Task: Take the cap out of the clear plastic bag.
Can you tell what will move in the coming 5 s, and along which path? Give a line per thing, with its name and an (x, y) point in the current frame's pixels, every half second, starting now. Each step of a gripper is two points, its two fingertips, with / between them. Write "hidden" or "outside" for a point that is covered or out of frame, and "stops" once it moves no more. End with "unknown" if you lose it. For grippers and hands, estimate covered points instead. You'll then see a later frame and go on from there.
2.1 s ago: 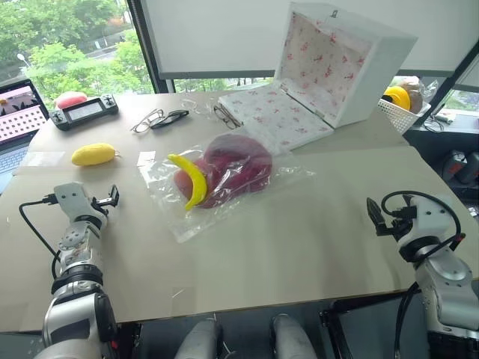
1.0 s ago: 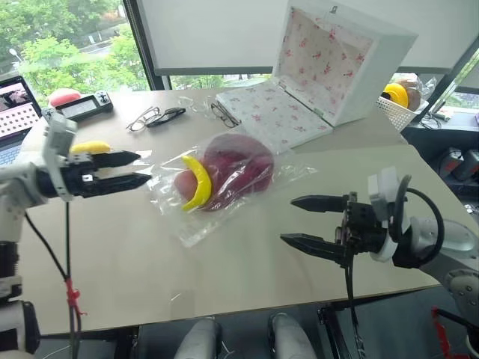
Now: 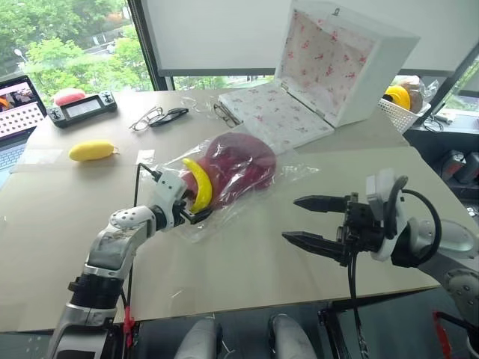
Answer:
yellow banana: (201, 183) (201, 180) (151, 138) (93, 118) (62, 152) (69, 165) (59, 172) (56, 174) stops
red baseball cap: (230, 171) (231, 170) (230, 170) (230, 170) (231, 169) (229, 169) (220, 170) (218, 170) (216, 169) stops
clear plastic bag: (224, 177) (225, 177) (223, 177) (222, 178) (223, 177) (221, 178) (211, 179) (209, 179) (207, 179) (205, 177) (208, 180)
left gripper: (188, 194)/(213, 210) (195, 196)/(209, 203) (148, 155)/(163, 159) (97, 130)/(113, 131) (72, 152)/(87, 153) (83, 146)/(109, 147) (134, 121)/(153, 133) (127, 164)/(144, 178) (130, 199)/(146, 216) (133, 196)/(151, 212) (137, 198)/(155, 213)
right gripper: (281, 234)/(293, 202) (281, 236)/(294, 203) (281, 236)/(295, 205) (280, 237)/(296, 207) (280, 239)/(297, 210) (279, 239)/(297, 211) (270, 237)/(287, 208) (249, 225)/(254, 199) (230, 216)/(226, 191) (218, 204)/(213, 182) (215, 203)/(215, 200)

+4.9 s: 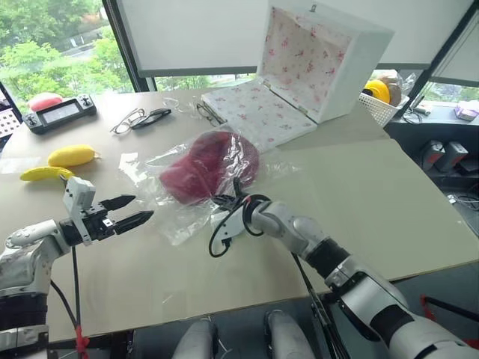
red baseball cap: (212, 167) (225, 180) (266, 191) (241, 187) (237, 185) (246, 185) (248, 184) (249, 183) (259, 185) (275, 182) (277, 179)
clear plastic bag: (206, 177) (221, 192) (263, 203) (240, 194) (236, 194) (244, 197) (247, 196) (248, 196) (260, 197) (274, 188) (274, 185)
left gripper: (136, 197)/(154, 212) (141, 201)/(158, 216) (145, 197)/(160, 213) (145, 197)/(161, 212) (145, 199)/(161, 212) (154, 194)/(169, 209) (171, 191)/(183, 209) (189, 190)/(195, 215) (204, 200)/(205, 208) (236, 193)/(238, 197) (238, 179)/(239, 185)
right gripper: (212, 200)/(211, 197) (237, 214)/(236, 211) (293, 224)/(293, 221) (251, 224)/(251, 221) (252, 218)/(252, 215) (276, 244)/(272, 218) (261, 270)/(267, 229) (239, 227)/(261, 201) (251, 224)/(275, 201) (241, 208)/(265, 183) (257, 212)/(281, 190)

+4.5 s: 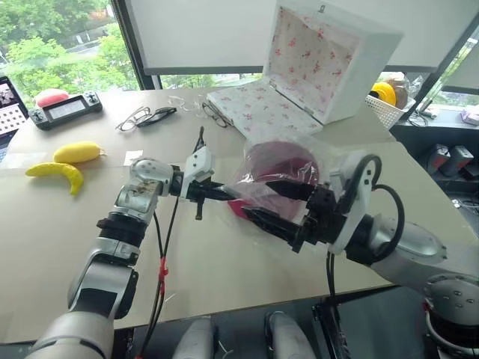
red baseball cap: (275, 182) (277, 179) (278, 176) (252, 176) (231, 176) (233, 171) (232, 171) (228, 169) (225, 167) (222, 167) (221, 169)
clear plastic bag: (274, 188) (274, 185) (274, 181) (247, 177) (223, 175) (228, 172) (227, 172) (224, 171) (222, 170) (220, 168) (219, 167)
left gripper: (236, 193)/(238, 197) (238, 179)/(239, 185) (240, 165)/(240, 172) (229, 184)/(229, 189) (233, 210)/(233, 213) (247, 191)/(247, 194) (241, 186)/(241, 189) (239, 185)/(239, 188) (241, 187)/(241, 190) (244, 187)/(244, 190) (248, 187)/(248, 190)
right gripper: (241, 208)/(265, 183) (257, 212)/(281, 190) (272, 217)/(296, 197) (276, 208)/(300, 191) (281, 194)/(307, 183) (236, 218)/(260, 189) (266, 192)/(290, 176) (247, 209)/(271, 190) (241, 195)/(250, 178) (237, 195)/(243, 183) (241, 194)/(245, 187)

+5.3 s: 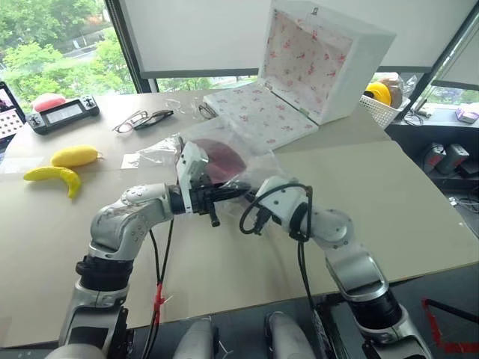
red baseball cap: (222, 171) (235, 178) (239, 182) (270, 155) (293, 136) (291, 151) (284, 180) stops
clear plastic bag: (219, 166) (226, 174) (225, 176) (217, 182) (206, 174) (197, 167) (196, 178) (191, 181) (185, 181) (174, 172) (162, 163)
left gripper: (251, 185)/(251, 189) (246, 189)/(246, 192) (243, 188)/(243, 191) (211, 205)/(210, 208) (183, 202)/(183, 205) (174, 198)/(176, 201) (167, 210)/(173, 224) (164, 205)/(172, 219) (155, 189)/(165, 197) (122, 195)/(138, 199) (90, 200)/(111, 200)
right gripper: (244, 193)/(247, 188) (253, 208)/(254, 204) (265, 207)/(267, 203) (341, 164)/(343, 158) (351, 148)/(355, 142) (306, 175)/(310, 170) (285, 220)/(293, 210) (300, 209)/(319, 197) (319, 188)/(348, 180) (341, 195)/(372, 189) (364, 202)/(396, 197)

